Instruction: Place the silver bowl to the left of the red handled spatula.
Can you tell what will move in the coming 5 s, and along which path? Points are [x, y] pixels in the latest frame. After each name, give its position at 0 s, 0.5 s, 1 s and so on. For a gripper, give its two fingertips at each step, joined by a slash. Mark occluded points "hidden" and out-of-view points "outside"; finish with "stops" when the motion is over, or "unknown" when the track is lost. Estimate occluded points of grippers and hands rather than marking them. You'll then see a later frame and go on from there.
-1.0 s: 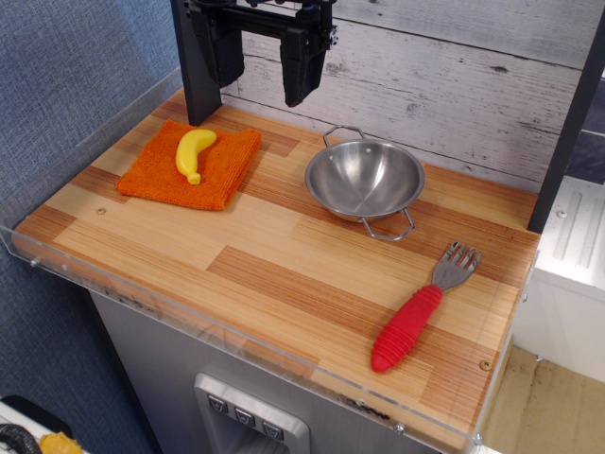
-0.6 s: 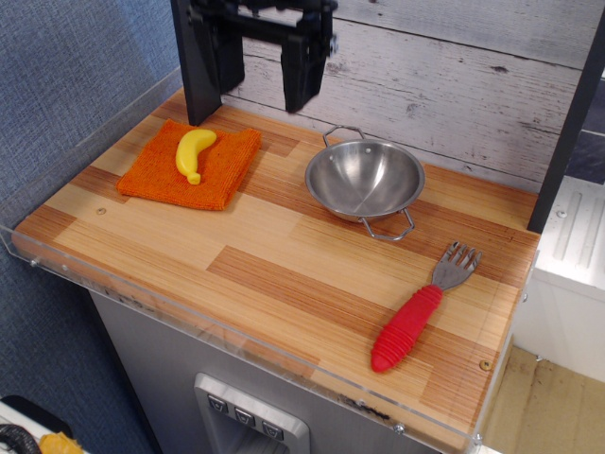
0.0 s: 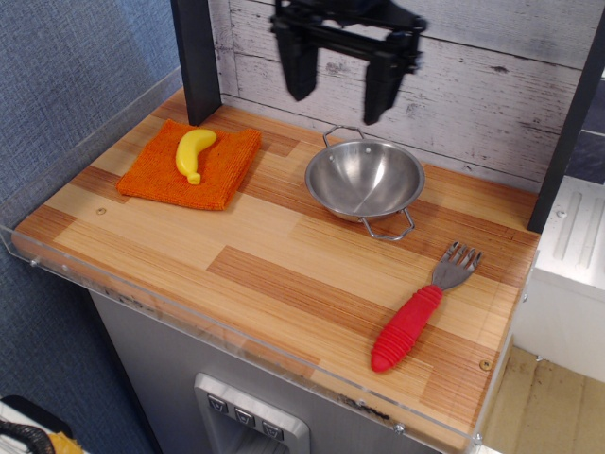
silver bowl: [365, 181] [365, 181] [365, 181] [365, 181] [365, 181] [368, 182] [363, 179] [348, 148] [334, 118] [250, 158] [197, 230]
black robot gripper: [300, 98]/[372, 123] [343, 114]/[414, 138] [359, 133]/[428, 157] [373, 158]/[441, 181] [373, 204]/[437, 225] [387, 211]/[423, 227] [392, 202]/[416, 218] [383, 160]/[405, 172] [373, 118]/[393, 127] [290, 164]/[311, 173] [233, 241]/[254, 250]

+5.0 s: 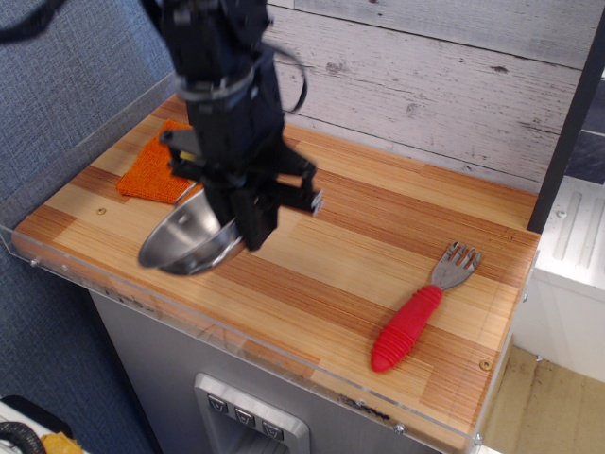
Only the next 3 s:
silver bowl: [197, 230] [201, 255] [216, 241] [240, 238] [266, 274] [276, 281] [283, 285]
black robot gripper: [233, 241]/[254, 250] [234, 266]/[254, 274] [252, 255]/[270, 264] [277, 253]/[296, 261] [300, 316]/[337, 325] [262, 270]/[322, 278] [230, 201]/[304, 204]

